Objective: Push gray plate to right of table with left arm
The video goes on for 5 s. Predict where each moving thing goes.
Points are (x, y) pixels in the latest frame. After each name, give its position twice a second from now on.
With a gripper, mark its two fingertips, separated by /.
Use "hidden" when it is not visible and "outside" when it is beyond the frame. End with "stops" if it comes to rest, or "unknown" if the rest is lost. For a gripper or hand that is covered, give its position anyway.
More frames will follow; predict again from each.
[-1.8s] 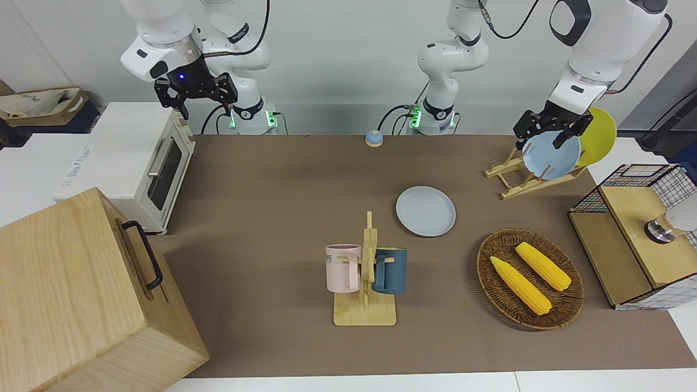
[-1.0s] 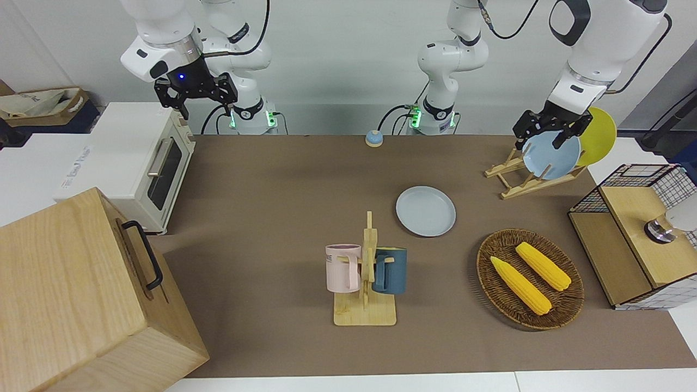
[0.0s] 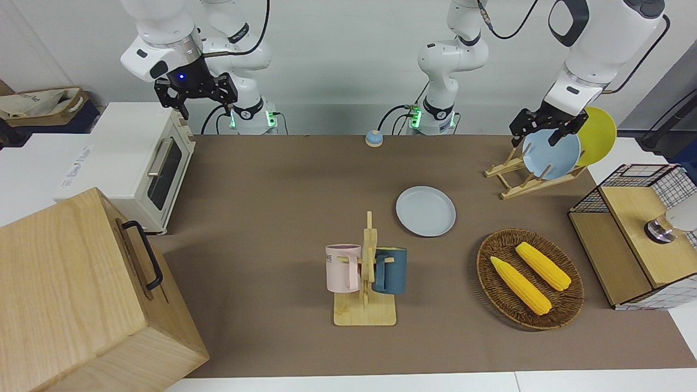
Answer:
robot's left gripper: (515, 144)/(550, 142) (508, 137)/(541, 135) (487, 142)/(518, 142) (460, 158)/(489, 158) (445, 177)/(472, 176) (438, 190)/(463, 189) (436, 197)/(462, 195) (436, 200)/(461, 198) (440, 202)/(457, 200) (445, 203)/(450, 203) (448, 204)/(449, 204)

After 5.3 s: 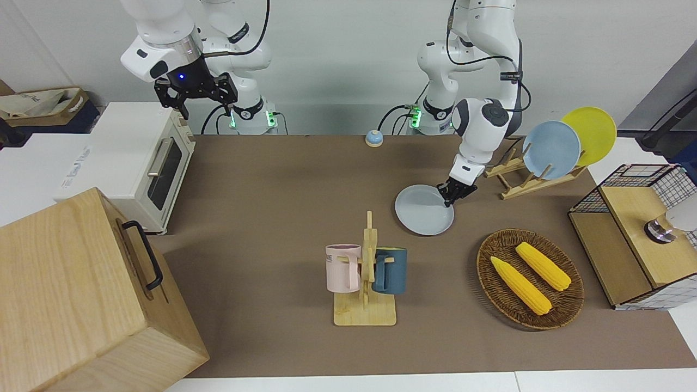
gray plate: (425, 210) (404, 209) (384, 209) (361, 208) (333, 210) (310, 212) (293, 212) (287, 214) stops
robot's left gripper: (448, 205)/(448, 205) (435, 205)/(435, 205) (414, 204)/(415, 204) (385, 203)/(386, 203) (358, 203)/(358, 203) (334, 205)/(335, 205) (318, 204)/(319, 204) (313, 207)/(314, 206) (311, 208)/(319, 205) (302, 210)/(328, 201) (308, 206)/(334, 199)

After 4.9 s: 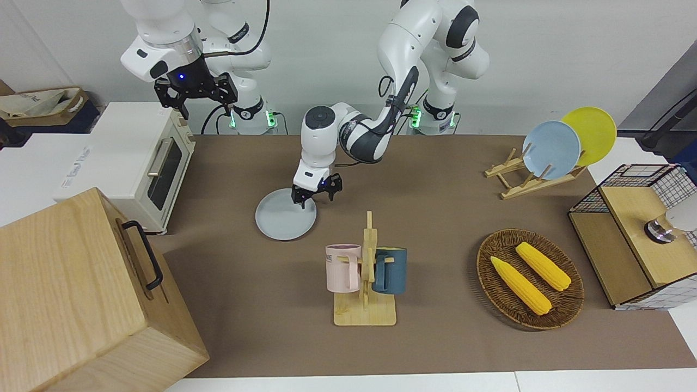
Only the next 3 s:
robot's left gripper: (304, 208)/(330, 200) (321, 204)/(349, 196) (351, 195)/(380, 189) (400, 183)/(431, 180) (463, 165)/(495, 166) (501, 153)/(536, 154) (515, 148)/(551, 151)

